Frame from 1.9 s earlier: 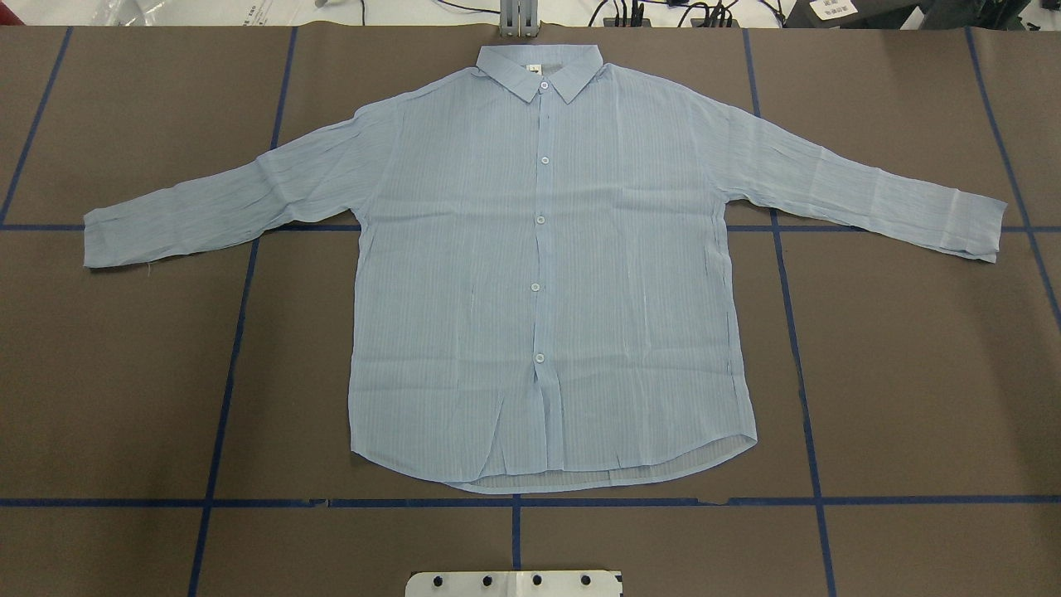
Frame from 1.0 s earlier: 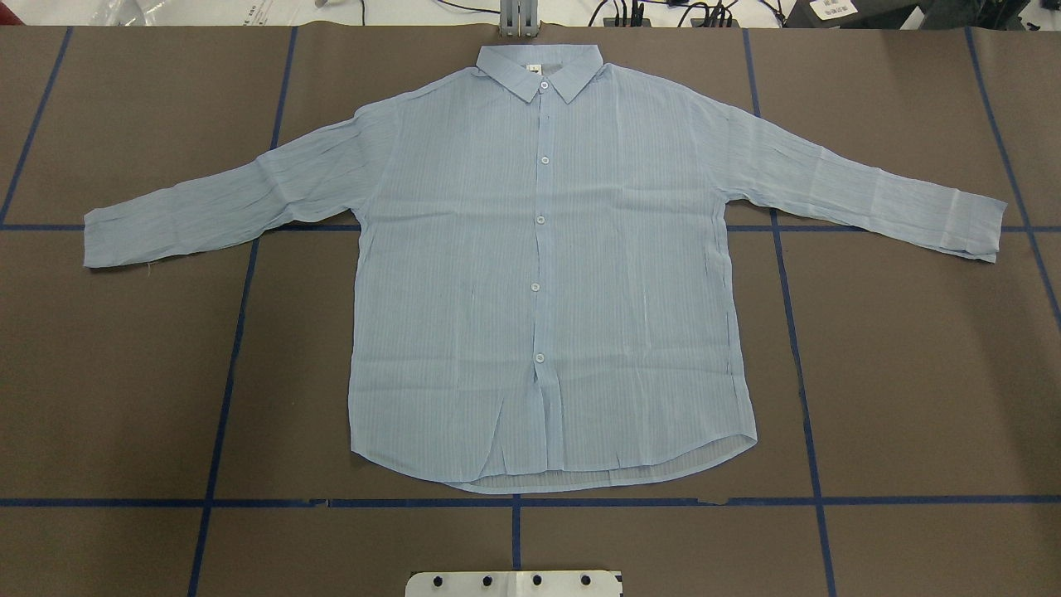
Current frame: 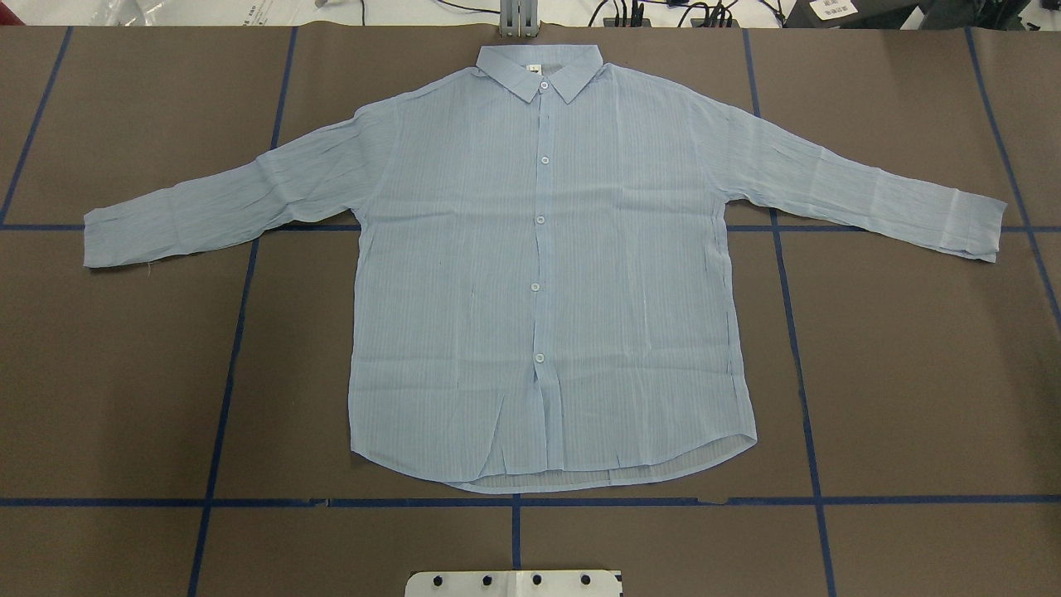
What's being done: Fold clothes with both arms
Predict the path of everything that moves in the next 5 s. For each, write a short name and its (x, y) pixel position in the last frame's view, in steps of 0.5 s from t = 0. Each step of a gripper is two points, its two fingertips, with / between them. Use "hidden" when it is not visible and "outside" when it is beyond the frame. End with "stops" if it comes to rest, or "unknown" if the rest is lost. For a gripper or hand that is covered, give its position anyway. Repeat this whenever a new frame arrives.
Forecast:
light blue button-up shirt: (544, 260) (544, 260) (544, 260) (544, 260) (544, 260) (544, 260) (544, 260) (543, 260) (539, 258) (530, 258) (519, 261)
robot's right gripper: outside (1010, 233)/outside (982, 243)/(1032, 238) (978, 249)/(1021, 244) (981, 251)/(1016, 247) (976, 256)/(1008, 251) (976, 250)/(992, 247) (982, 226)/(983, 226) (954, 172)/(955, 172) (860, 109)/(862, 109) (680, 75)/(682, 75)

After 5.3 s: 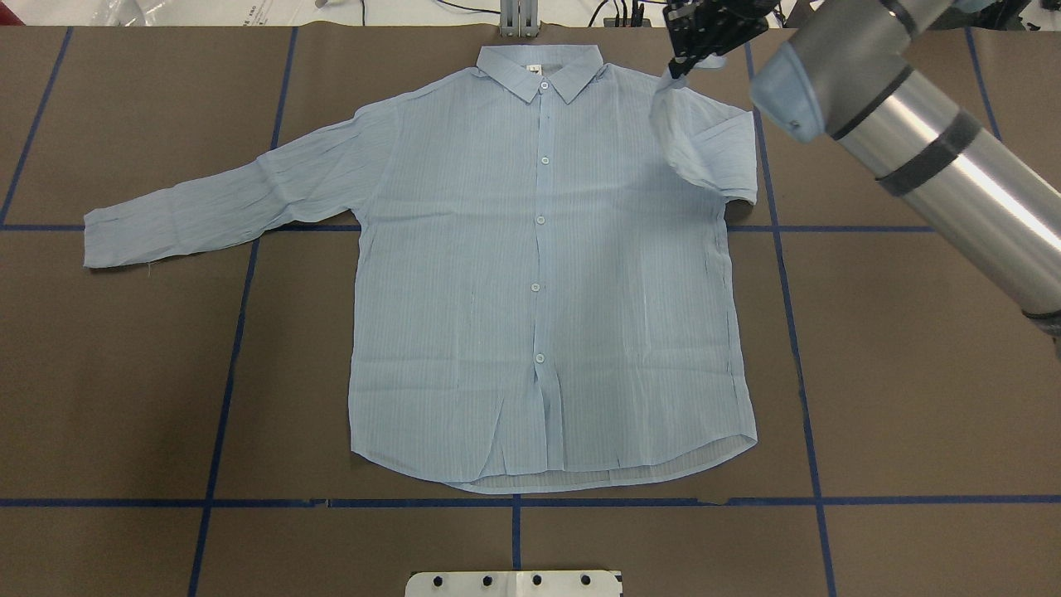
robot's left gripper: outside outside outside outside outside outside (11, 255)/(69, 237) (43, 265)/(94, 249) (56, 265)/(97, 252) (66, 265)/(104, 255) (72, 269)/(106, 259)
robot's right gripper: (596, 68)/(598, 68) (527, 110)/(528, 110) (481, 170)/(484, 169) (429, 187)/(472, 169) (441, 184)/(501, 170) (548, 179)/(612, 170) (666, 179)/(733, 161) (706, 183)/(772, 165) stops

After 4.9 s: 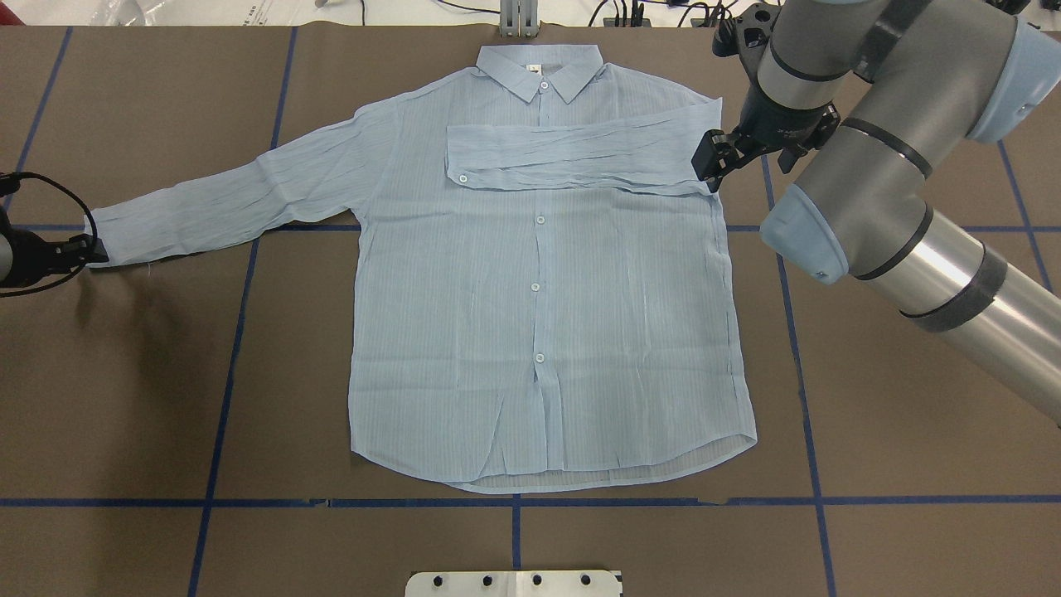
light blue button-up shirt: (507, 267) (507, 267) (507, 267) (507, 267) (510, 267) (516, 267) (529, 268) (537, 271) (543, 275) stops
robot's left gripper: (71, 268)/(106, 258) (75, 270)/(104, 262) (87, 267)/(99, 263) (101, 261)/(101, 261) (112, 244)/(112, 244) (169, 173)/(169, 173) (263, 94)/(263, 94) (386, 44)/(386, 44) (498, 95)/(498, 95) (528, 143)/(528, 143) (561, 154)/(561, 154)
robot's right gripper: (710, 186)/(776, 169) (709, 187)/(776, 170) (711, 189)/(777, 171) (714, 190)/(781, 173) (723, 197)/(790, 179) (747, 206)/(815, 189) (807, 212)/(875, 195) (858, 207)/(925, 188) (866, 211)/(933, 192) (869, 214)/(936, 195) (870, 218)/(937, 200)

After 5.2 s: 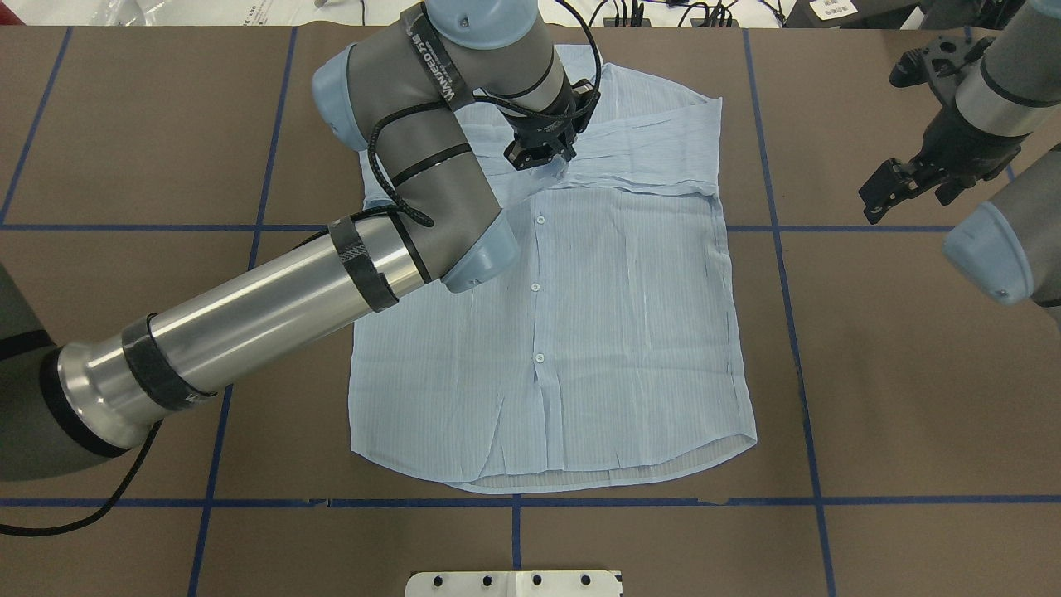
robot's left gripper: (571, 153)/(571, 153) (583, 142)/(583, 142) (589, 134)/(589, 134) (590, 128)/(590, 128) (603, 127)/(603, 127) (601, 133)/(601, 133) (659, 155)/(669, 147) (618, 184)/(667, 149) (579, 199)/(631, 163) (498, 228)/(551, 198) (411, 255)/(471, 231)
robot's right gripper: (871, 219)/(937, 201) (874, 222)/(940, 204) (877, 220)/(944, 203) (880, 221)/(947, 204) (883, 223)/(949, 206) (885, 225)/(952, 209) (886, 224)/(953, 207) (884, 223)/(951, 206) (867, 224)/(932, 210) (801, 235)/(866, 231) (730, 327)/(796, 326)

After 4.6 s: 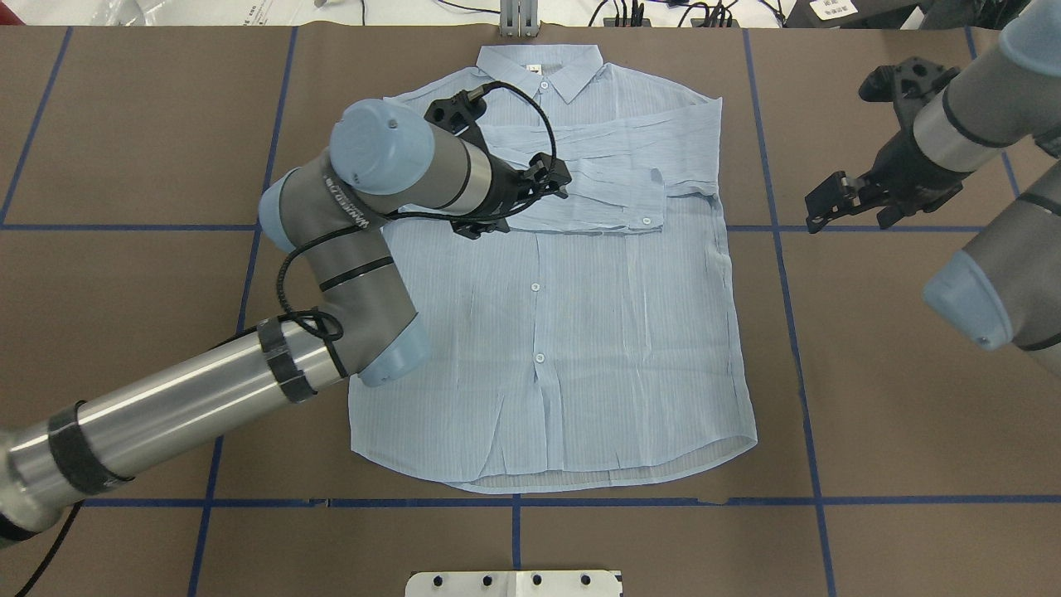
robot's left gripper: (475, 236)/(529, 207) (399, 259)/(460, 236) (385, 265)/(446, 243) (385, 269)/(447, 246) (381, 271)/(442, 249) (379, 272)/(440, 250) (380, 273)/(441, 250) (378, 274)/(439, 251) (377, 274)/(438, 252) (369, 279)/(429, 257) (356, 322)/(415, 301)
robot's right gripper: (783, 251)/(848, 248) (722, 353)/(788, 353) (722, 416)/(784, 415) (718, 422)/(776, 421) (720, 431)/(765, 430) (723, 433)/(762, 433) (729, 432)/(764, 431) (746, 429)/(753, 429) (751, 429)/(751, 429) stops

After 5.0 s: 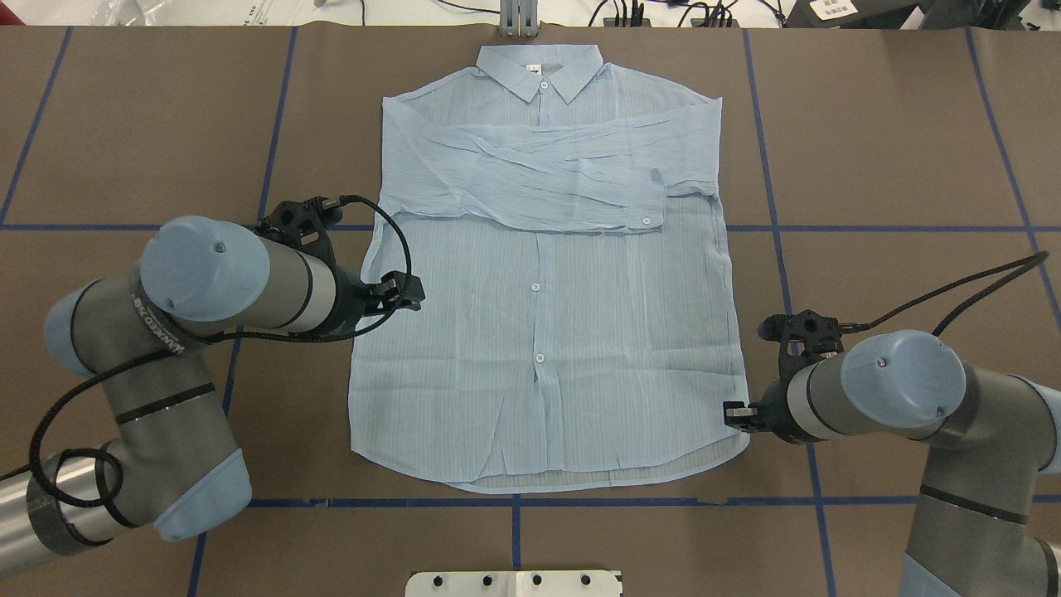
light blue button-up shirt: (550, 280) (550, 280) (550, 280) (550, 280) (550, 280) (550, 280) (550, 280) (551, 276) (552, 267) (553, 259) (554, 250)
robot's left gripper: (356, 325)/(415, 304) (358, 408)/(417, 386) (338, 433)/(396, 412) (341, 449)/(389, 434) (346, 452)/(381, 440) (359, 447)/(362, 446) (359, 446)/(359, 446) (351, 431)/(351, 431) (341, 393)/(341, 393) (339, 377)/(339, 377) (337, 372)/(337, 372)
robot's right gripper: (745, 424)/(745, 424) (743, 424)/(743, 424) (742, 424)/(742, 424) (742, 424)/(742, 424) (742, 422)/(743, 422) (743, 420)/(743, 420) (743, 418)/(743, 418) (751, 397)/(752, 397) (762, 373)/(763, 373) (771, 361)/(772, 361) (778, 354)/(778, 354)

